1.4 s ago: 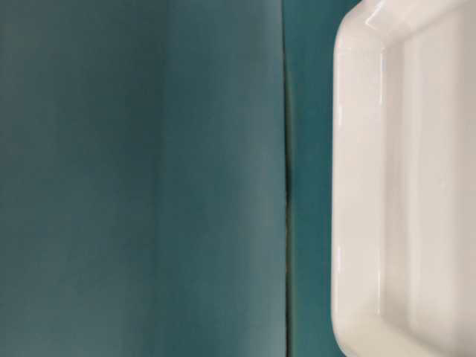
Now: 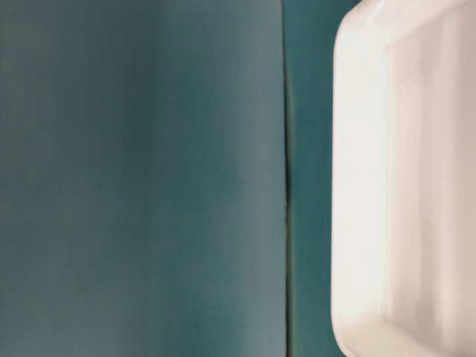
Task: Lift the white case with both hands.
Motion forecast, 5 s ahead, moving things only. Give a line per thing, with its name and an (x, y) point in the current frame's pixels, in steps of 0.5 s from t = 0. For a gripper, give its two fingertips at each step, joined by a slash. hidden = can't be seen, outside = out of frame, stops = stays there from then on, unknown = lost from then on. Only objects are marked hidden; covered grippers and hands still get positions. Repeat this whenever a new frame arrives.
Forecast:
white plastic case: (416, 182) (416, 182) (416, 182) (416, 182) (416, 182) (412, 181) (406, 180) (350, 175) (287, 169) (224, 164) hidden
left gripper: outside outside (350, 354)/(345, 356) (350, 355)/(346, 356) outside outside (370, 356)/(366, 356) (307, 351)/(304, 356) (235, 348)/(235, 355) (162, 345)/(167, 354) outside
right gripper: outside outside (355, 16)/(364, 10) (354, 19)/(363, 12) (386, 9)/(397, 4) (393, 5)/(401, 1) (393, 2)/(398, 0) outside outside outside outside

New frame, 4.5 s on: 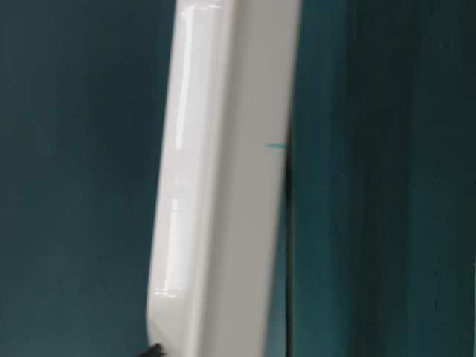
white plastic case: (222, 164) hidden hidden hidden hidden hidden (43, 153) (221, 159) (314, 165) (383, 172) (402, 174)
left gripper: (159, 345)/(164, 354) outside outside outside outside outside outside (220, 340)/(225, 348) outside outside outside

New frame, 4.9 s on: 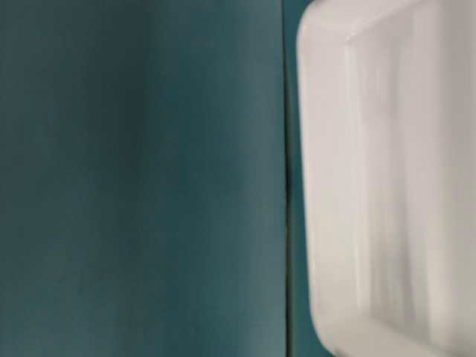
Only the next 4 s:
white plastic case: (399, 174) (413, 177) stops

